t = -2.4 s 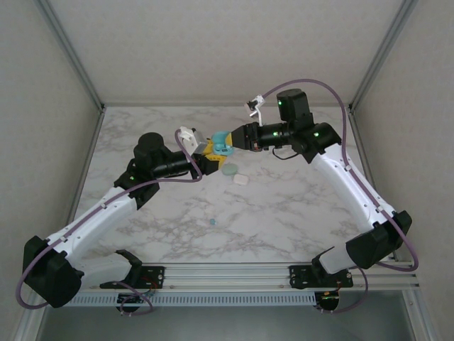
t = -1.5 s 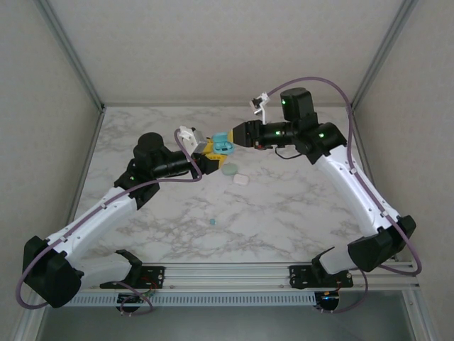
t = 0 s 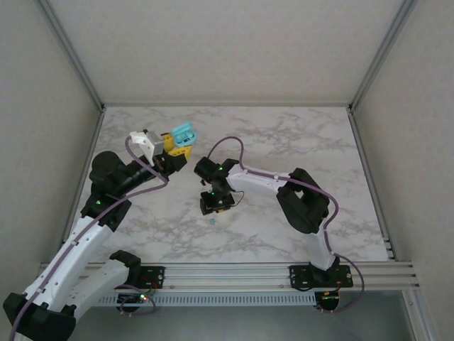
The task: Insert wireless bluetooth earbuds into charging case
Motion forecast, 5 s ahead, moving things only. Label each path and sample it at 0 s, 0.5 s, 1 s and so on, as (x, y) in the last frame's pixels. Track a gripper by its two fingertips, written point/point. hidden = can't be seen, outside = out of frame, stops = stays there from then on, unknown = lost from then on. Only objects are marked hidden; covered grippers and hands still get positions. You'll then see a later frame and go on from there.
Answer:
blue earbud charging case: (184, 135) (184, 136) (184, 136) (186, 136) (194, 138) (210, 145) (217, 147) stops
small blue earbud: (212, 222) (212, 222) (215, 222) (216, 218) hidden (219, 145) (216, 145) (216, 146) hidden hidden hidden
robot's left gripper: (182, 137)/(189, 145) (182, 138)/(189, 147) (183, 138)/(189, 147) (184, 138)/(191, 146) (192, 139)/(198, 147) (210, 148)/(214, 156) (216, 149)/(220, 157) stops
robot's right gripper: (206, 214)/(215, 211) (207, 219)/(216, 216) (210, 222)/(217, 219) (211, 218)/(215, 217) (222, 172)/(227, 173) (220, 147)/(223, 149) (213, 144)/(216, 145) (211, 142)/(215, 144) (208, 144)/(212, 146) (209, 144)/(214, 145) (210, 141)/(217, 142)

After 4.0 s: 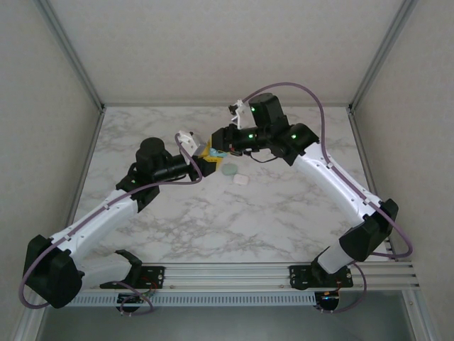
blue earbud charging case: (219, 148) (219, 147) (219, 147) (219, 147) (220, 147) (221, 147) (224, 147) (226, 148) (237, 184) (237, 196) (241, 199)
robot's left gripper: (217, 149)/(222, 158) (217, 149)/(222, 158) (217, 149)/(222, 157) (217, 148)/(221, 157) (218, 148)/(223, 158) (219, 144)/(223, 153) (219, 141)/(223, 150) (216, 140)/(225, 157) (194, 147)/(210, 164) (184, 142)/(206, 159) (186, 143)/(208, 159)
robot's right gripper: (208, 144)/(212, 146) (209, 144)/(214, 145) (210, 141)/(217, 142) (215, 139)/(222, 140) (219, 122)/(229, 125) (219, 138)/(229, 143) (217, 139)/(220, 144) (222, 143)/(225, 146) (238, 180)/(242, 183) (234, 192)/(239, 195) (238, 194)/(248, 199)

